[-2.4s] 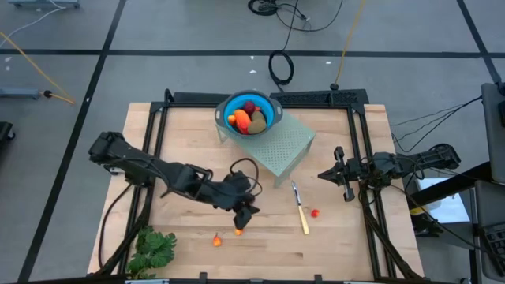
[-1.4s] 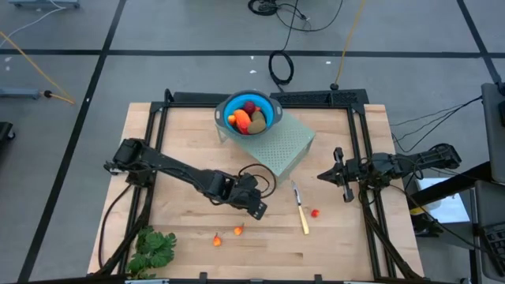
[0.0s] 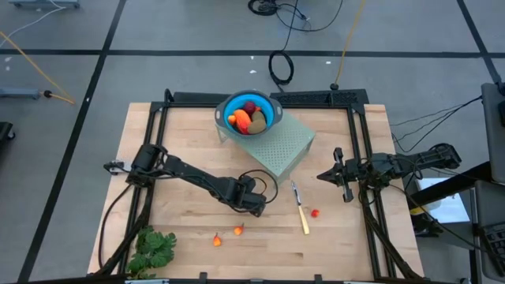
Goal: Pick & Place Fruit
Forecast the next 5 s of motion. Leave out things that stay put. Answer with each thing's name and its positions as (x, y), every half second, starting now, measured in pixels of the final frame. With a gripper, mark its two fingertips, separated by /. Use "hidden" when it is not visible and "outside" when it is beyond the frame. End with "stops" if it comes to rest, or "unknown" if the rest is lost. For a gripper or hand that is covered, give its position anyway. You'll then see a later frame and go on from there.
dark red onion: hidden hidden hidden hidden hidden hidden (238, 166) (234, 156) (233, 150) (241, 158) (253, 170)
robot's left gripper: (240, 195)/(254, 204) (243, 193)/(255, 200) (245, 193)/(253, 199) (245, 193)/(252, 197) (245, 182)/(253, 187) (239, 170)/(246, 174) (240, 160)/(246, 168) (235, 147)/(241, 157) (234, 140)/(240, 151) (242, 150)/(248, 160) (256, 163)/(261, 173)

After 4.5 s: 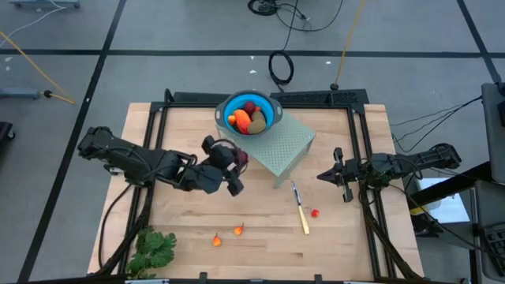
dark red onion: (241, 158) (253, 170) (265, 178) (260, 180) (251, 183) (257, 156) (262, 129) (248, 109) (241, 95) (240, 97) (241, 101)
robot's left gripper: (242, 150)/(248, 160) (256, 163)/(261, 173) (270, 172)/(269, 182) (266, 174)/(260, 185) (257, 179)/(248, 190) (268, 157)/(266, 168) (263, 123)/(267, 130) (255, 102)/(261, 110) (242, 88)/(248, 96) (239, 91)/(245, 99) (243, 99)/(249, 107)

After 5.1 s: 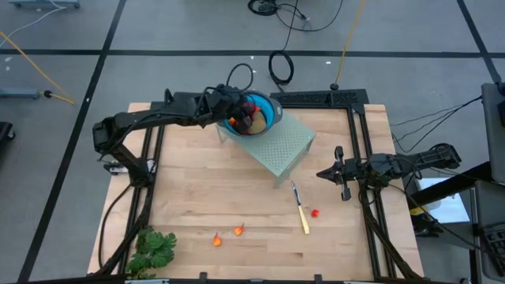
robot's left gripper: (243, 99)/(249, 107) (244, 99)/(249, 107) (242, 98)/(250, 107) (237, 91)/(247, 103) (236, 93)/(247, 105) (244, 115)/(254, 127) (248, 142)/(256, 154) (240, 174)/(248, 182) (232, 202)/(243, 209) (221, 226)/(233, 232) (211, 241)/(225, 245)

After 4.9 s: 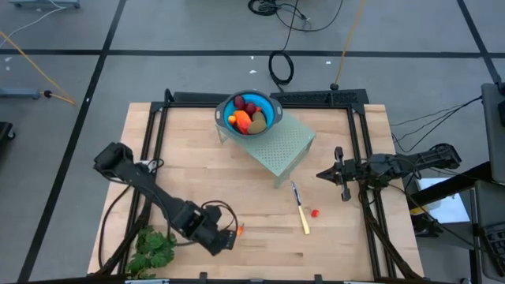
robot's left gripper: (212, 239)/(227, 243) (208, 244)/(223, 246) (207, 243)/(222, 245) (206, 239)/(221, 241) (205, 240)/(220, 242) (207, 242)/(222, 244) (211, 243)/(218, 244) (211, 243)/(217, 244) (210, 240)/(216, 241) (211, 237)/(217, 238) (233, 203)/(237, 207)

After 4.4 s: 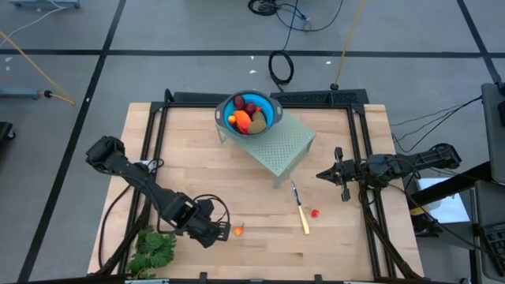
small orange-red pear: hidden hidden hidden (250, 171) (244, 140) (240, 114) (239, 108) (237, 111) stops
robot's left gripper: (211, 237)/(216, 238) (229, 211)/(233, 214) (242, 184)/(246, 189) (252, 169)/(257, 173) (253, 143)/(257, 145) (246, 119)/(250, 120) (239, 105)/(244, 108) (235, 111)/(240, 115) stops

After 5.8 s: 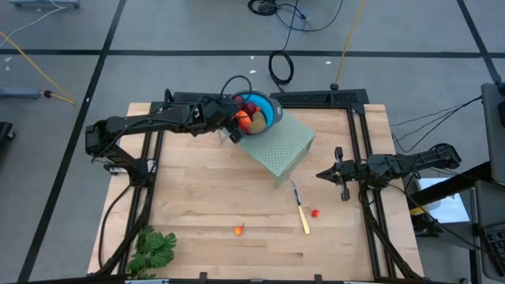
robot's left gripper: (236, 112)/(240, 117) (234, 105)/(242, 115) (237, 96)/(246, 105) (238, 106)/(247, 115) (248, 130)/(249, 132) (252, 151)/(252, 151) (249, 161)/(249, 162) (226, 159)/(226, 159) (209, 159)/(209, 159) (203, 160)/(203, 160) (200, 161)/(200, 161)
robot's right gripper: (316, 176)/(316, 176) (316, 176)/(316, 176) (316, 176)/(316, 176) (316, 176)/(316, 176) (316, 176)/(316, 176) (316, 176)/(316, 176) (316, 176)/(316, 176) (315, 177)/(315, 177) (315, 173)/(315, 173) (309, 174)/(309, 174) (302, 176)/(302, 176)

